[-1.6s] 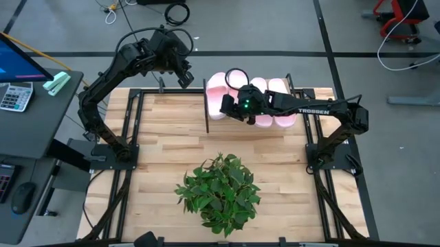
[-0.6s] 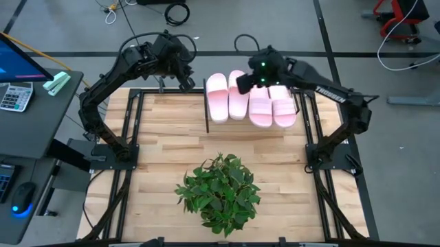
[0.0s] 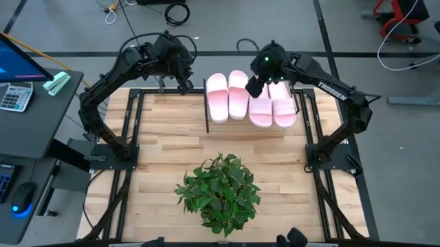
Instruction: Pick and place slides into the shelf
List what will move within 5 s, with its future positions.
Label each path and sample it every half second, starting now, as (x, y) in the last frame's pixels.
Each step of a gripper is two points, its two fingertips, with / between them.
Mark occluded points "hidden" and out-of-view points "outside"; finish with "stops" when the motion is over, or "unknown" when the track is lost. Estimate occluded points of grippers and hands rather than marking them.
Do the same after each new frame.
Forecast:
robot's left gripper: (191, 69)/(193, 73) (191, 70)/(193, 73) (192, 71)/(194, 74) (192, 71)/(194, 74) (193, 73)/(195, 76) (195, 75)/(196, 78) (196, 77)/(198, 80) (196, 77)/(198, 80) (196, 77)/(198, 80) (196, 77)/(198, 79) (197, 71)/(199, 73)
robot's right gripper: (249, 82)/(255, 75) (255, 67)/(261, 64) (242, 70)/(242, 70) (234, 74)/(235, 74) (235, 75)/(235, 75) (236, 79)/(236, 79) (237, 74)/(237, 74) (236, 78)/(236, 78) (235, 79)/(235, 79) (235, 75)/(237, 74) (250, 77)/(251, 76)

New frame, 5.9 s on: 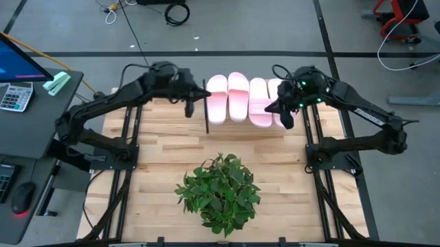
robot's left gripper: (212, 94)/(212, 94) (187, 106)/(187, 106) (170, 118)/(170, 118) (156, 123)/(156, 123) (163, 128)/(163, 128) (167, 136)/(167, 136) (170, 147)/(170, 147) stops
robot's right gripper: (264, 110)/(264, 110) (264, 112)/(264, 111) (259, 109)/(259, 109) (257, 109)/(257, 109) (256, 111)/(256, 111) (256, 111)/(256, 111) (263, 124)/(263, 124) (274, 132)/(274, 132) (283, 129)/(283, 129) stops

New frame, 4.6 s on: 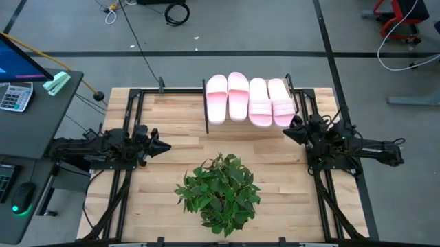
robot's right gripper: (283, 131)/(283, 131) (284, 130)/(284, 130) (284, 137)/(284, 137) (277, 138)/(277, 138) (274, 142)/(274, 142) (273, 148)/(273, 147) stops

